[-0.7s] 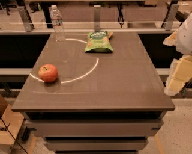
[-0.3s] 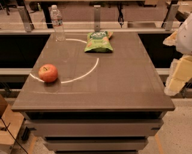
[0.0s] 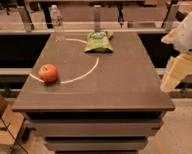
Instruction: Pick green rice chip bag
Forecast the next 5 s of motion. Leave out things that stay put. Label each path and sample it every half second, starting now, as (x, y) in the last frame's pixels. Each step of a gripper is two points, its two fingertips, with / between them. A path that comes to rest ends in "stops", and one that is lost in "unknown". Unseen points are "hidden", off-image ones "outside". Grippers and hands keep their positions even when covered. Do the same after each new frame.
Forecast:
robot gripper: (164, 89)/(162, 40) (150, 75)/(155, 35) (139, 66)/(147, 30) (130, 60)/(139, 27) (119, 54)/(129, 25) (112, 54)/(125, 29) (107, 52)/(122, 32) (102, 50)/(117, 33) (98, 49)/(112, 35) (97, 48)/(106, 36) (97, 45)/(102, 37)

